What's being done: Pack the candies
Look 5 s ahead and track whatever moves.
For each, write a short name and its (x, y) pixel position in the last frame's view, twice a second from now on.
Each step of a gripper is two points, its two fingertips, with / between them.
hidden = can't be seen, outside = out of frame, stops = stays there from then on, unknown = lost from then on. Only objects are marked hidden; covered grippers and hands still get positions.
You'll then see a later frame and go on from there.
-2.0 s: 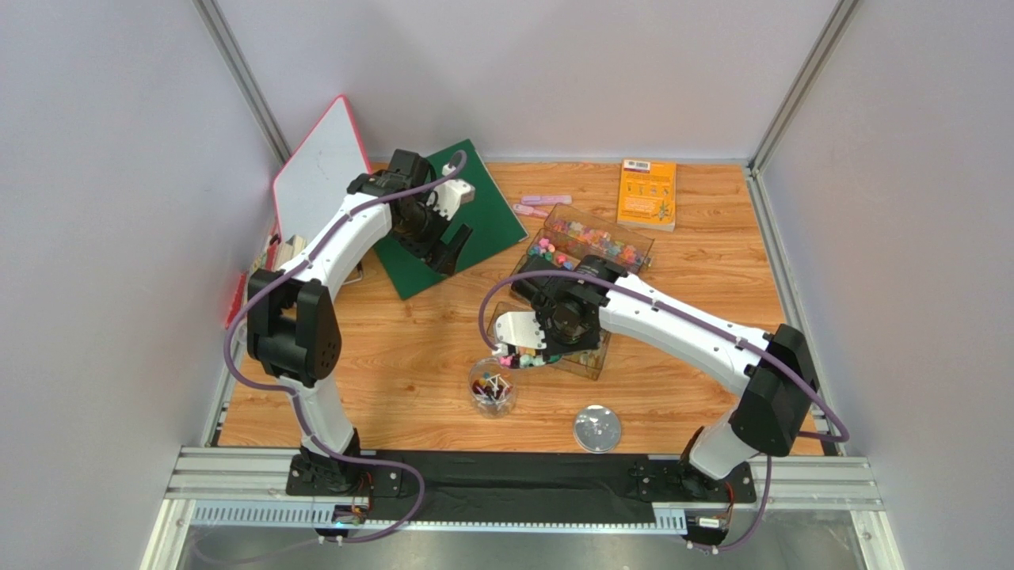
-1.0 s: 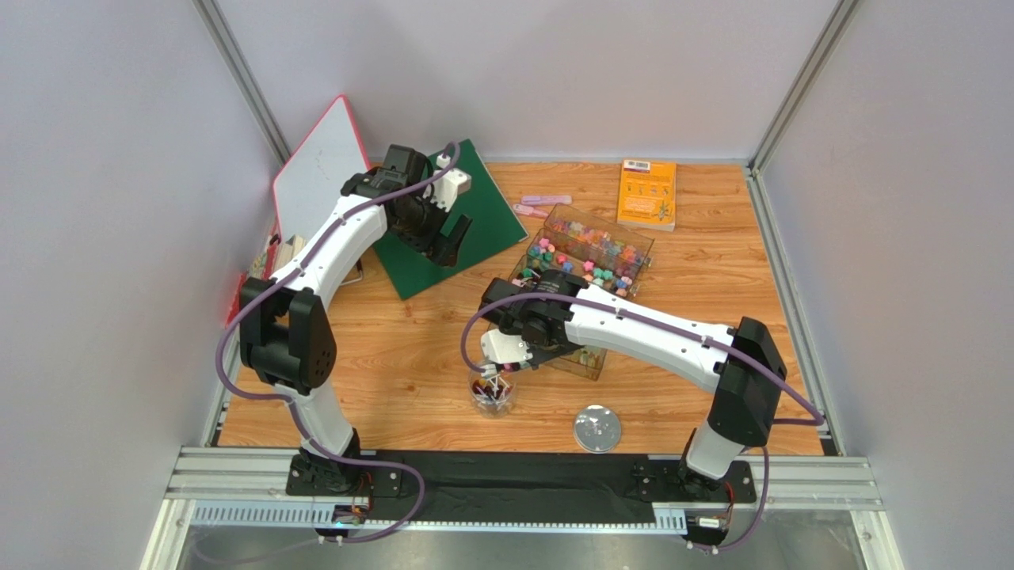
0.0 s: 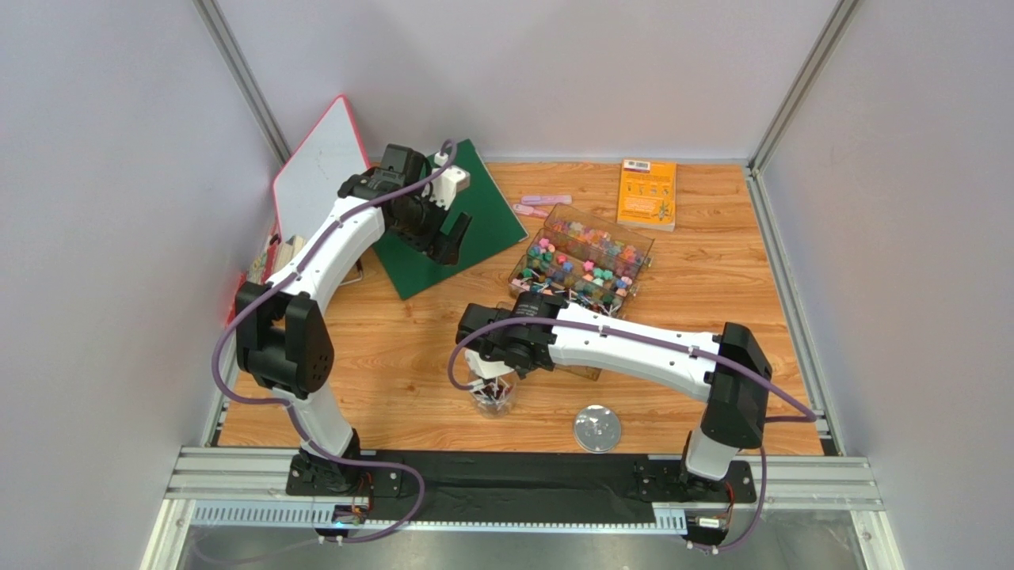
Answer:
metal scoop: (496, 374) (495, 378) (493, 382) (496, 394) (496, 394) (499, 397) (501, 372) (567, 306) (552, 289) stops
robot's left gripper: (424, 241)/(456, 261) (425, 241)/(457, 260) (424, 240)/(456, 260) (424, 239)/(457, 259) (424, 239)/(456, 259) (417, 231)/(451, 251) (416, 228)/(451, 247) (480, 221)/(480, 221) (507, 262)/(517, 263) (523, 268)/(523, 268) (527, 274)/(527, 274)
robot's right gripper: (562, 326)/(562, 325) (558, 329)/(558, 328) (557, 326)/(557, 325) (558, 330)/(558, 329) (560, 326)/(559, 325) (560, 323)/(559, 323) (566, 318)/(565, 318) (630, 310)/(630, 309) (610, 303)/(610, 303) (596, 293)/(596, 292) (600, 311)/(606, 291)

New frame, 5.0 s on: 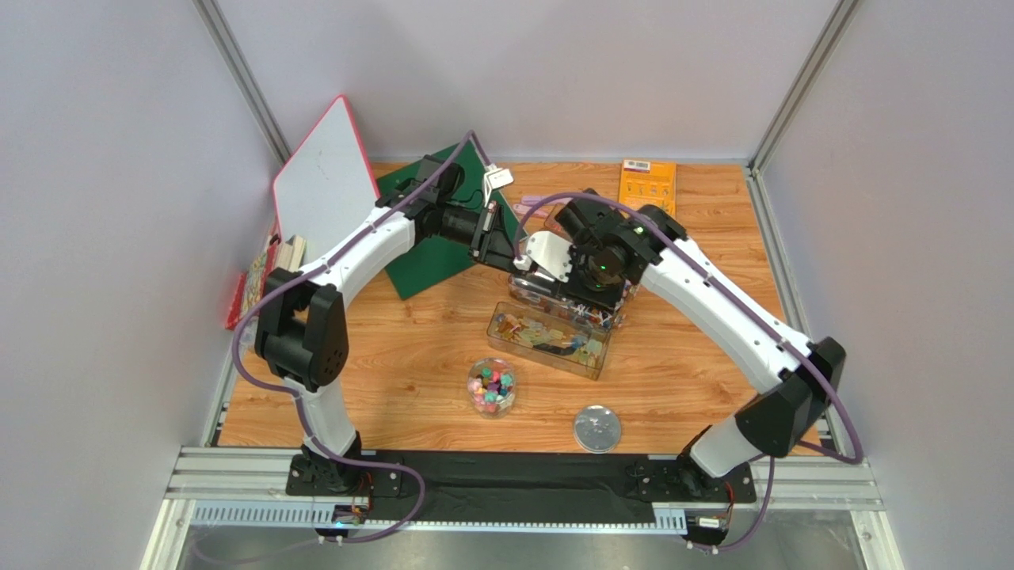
metal scoop: (548, 285) (559, 291) (559, 291) (559, 291) (606, 243) (638, 220) (645, 220) (639, 238) (634, 236) (630, 239) (617, 242)
robot's left gripper: (527, 273)/(527, 273) (528, 280)/(528, 280) (527, 281)/(527, 281) (528, 280)/(528, 280) (522, 235)/(532, 241) (502, 219)/(515, 227) (506, 216)/(518, 224) (503, 218)/(516, 224) (501, 219)/(514, 224) (497, 211)/(509, 215) (498, 212)/(510, 215)
robot's right gripper: (599, 306)/(603, 290) (607, 336)/(620, 302) (588, 315)/(595, 296) (589, 306)/(590, 304) (632, 251)/(634, 249) (651, 220)/(652, 217) (665, 215)/(665, 213) (664, 237)/(665, 234) (653, 232)/(654, 229) (662, 244)/(662, 242) (649, 244)/(650, 241)

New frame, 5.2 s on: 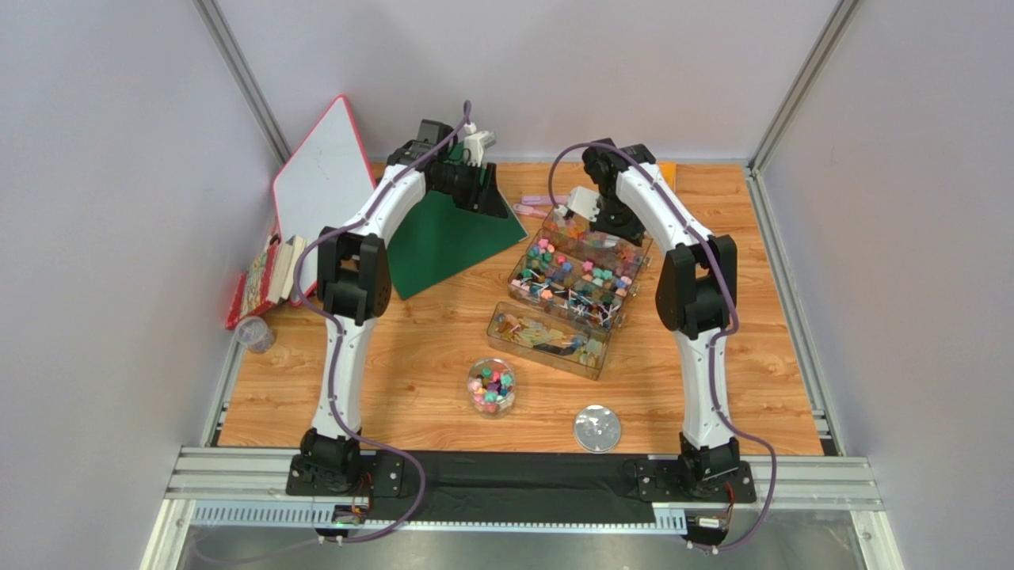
metal scoop: (608, 242) (597, 243) (588, 242) (579, 244) (571, 247) (569, 248) (571, 251) (574, 246) (556, 282) (531, 335) (524, 371)
clear tiered candy box: (569, 293) (569, 293) (568, 297) (565, 303) (562, 309) (562, 311) stops
robot's left gripper: (495, 212)/(508, 215) (487, 215)/(499, 217) (482, 221)/(496, 223) (473, 224)/(488, 229) (469, 224)/(484, 230) (467, 224)/(482, 230) (460, 222)/(476, 230) (447, 210)/(472, 227) (440, 209)/(466, 227) (426, 226)/(454, 246) (406, 231)/(438, 255)
robot's right gripper: (641, 243)/(642, 240) (631, 253)/(632, 251) (624, 259)/(625, 257) (616, 277)/(617, 276) (607, 280)/(610, 275) (604, 277)/(604, 276) (603, 285)/(604, 284) (597, 270)/(598, 269) (591, 293)/(591, 291) (570, 337)/(569, 335) (572, 349)/(571, 347)

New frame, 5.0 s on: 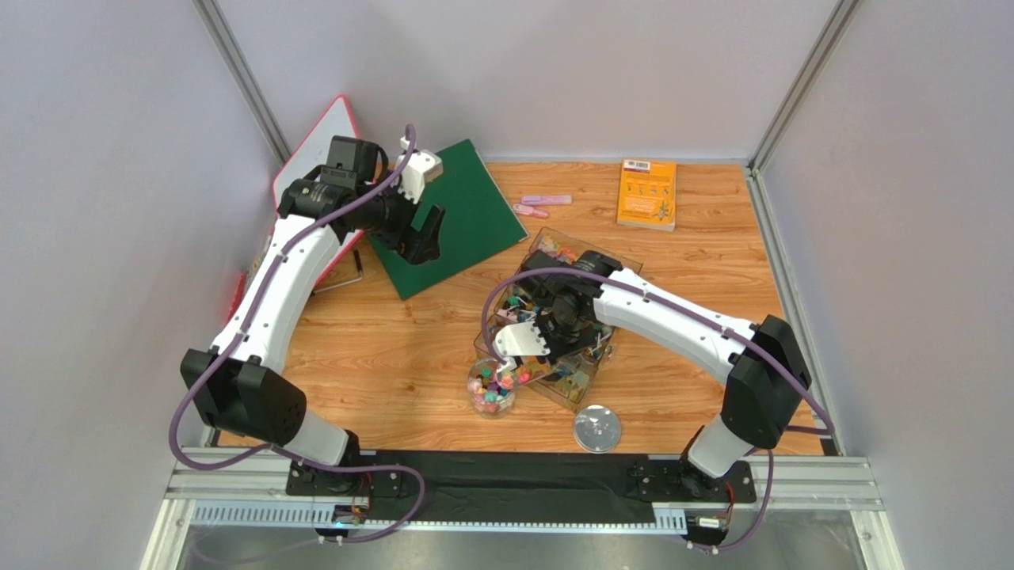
metal scoop: (524, 370) (512, 374) (503, 370) (499, 370) (497, 367) (557, 328) (676, 267) (695, 284) (698, 287) (685, 282) (700, 285)
robot's left gripper: (407, 230)/(439, 254) (405, 234)/(437, 259) (406, 236)/(438, 261) (406, 234)/(438, 259) (408, 232)/(440, 257) (408, 233)/(440, 257) (416, 264)/(443, 286) (415, 295)/(437, 323) (416, 284)/(439, 314) stops
robot's right gripper: (573, 350)/(572, 348) (576, 343)/(575, 342) (565, 331)/(564, 329) (563, 325)/(562, 323) (564, 319)/(562, 317) (587, 307)/(587, 305) (717, 297)/(718, 296) (698, 309)/(708, 309) (687, 304)/(712, 298) (635, 401)/(629, 358) (617, 432)/(592, 393)

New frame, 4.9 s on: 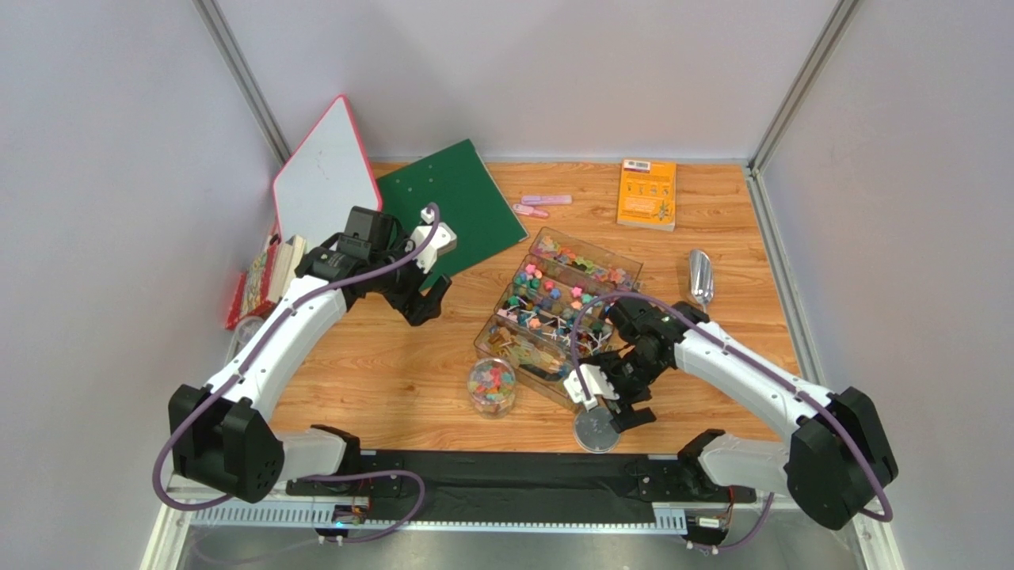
round silver lid: (597, 427) (597, 427) (597, 427) (597, 427) (597, 427) (597, 427) (596, 424) (569, 380) (507, 375) (491, 377) (488, 378)
robot's left gripper: (415, 284)/(440, 313) (414, 285)/(439, 315) (414, 284)/(438, 314) (415, 285)/(439, 314) (415, 285)/(440, 314) (416, 285)/(441, 314) (417, 286)/(442, 314) (398, 276)/(426, 310) (374, 281)/(408, 314) (369, 287)/(403, 320) (365, 285)/(401, 317)
robot's right gripper: (617, 430)/(592, 392) (609, 436)/(582, 397) (612, 436)/(583, 396) (610, 442)/(578, 404) (613, 445)/(580, 407) (615, 450)/(582, 413) (613, 440)/(585, 403) (570, 386)/(540, 347) (528, 391)/(494, 359) (512, 390)/(477, 361) (515, 393)/(480, 365)

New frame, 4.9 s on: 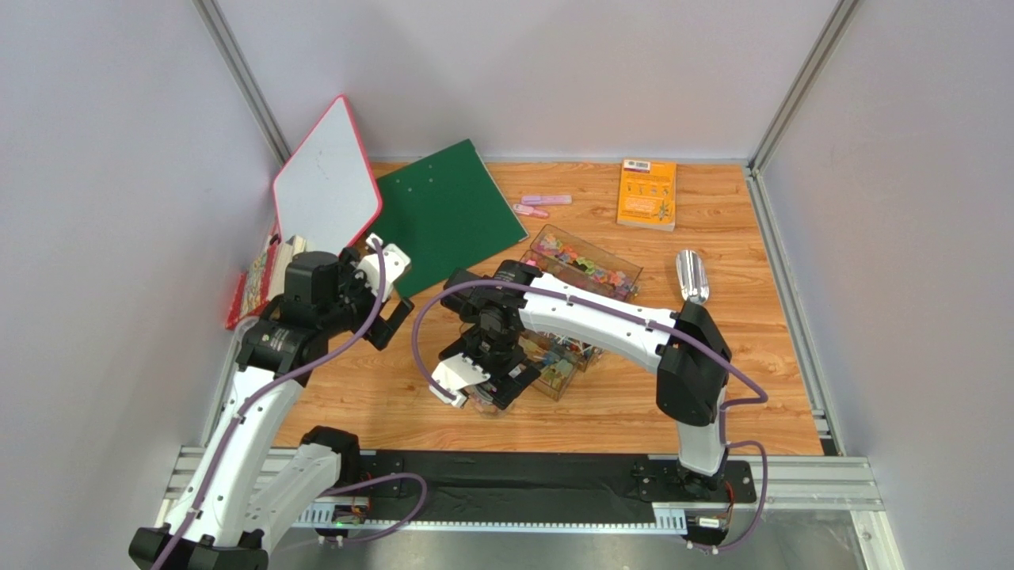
robot's left gripper: (366, 285)/(401, 318) (365, 285)/(400, 317) (365, 287)/(400, 319) (368, 288)/(403, 320) (371, 289)/(405, 321) (372, 290)/(406, 321) (373, 289)/(407, 321) (374, 289)/(407, 321) (384, 315)/(408, 342) (389, 324)/(413, 352) (387, 323)/(411, 351)
robot's right gripper: (515, 393)/(480, 365) (508, 395)/(473, 367) (506, 395)/(473, 366) (501, 392)/(471, 361) (500, 394)/(472, 359) (503, 396)/(474, 360) (505, 396)/(477, 359) (517, 395)/(492, 357) (536, 345)/(535, 342) (493, 386)/(493, 386) (491, 378)/(491, 378)

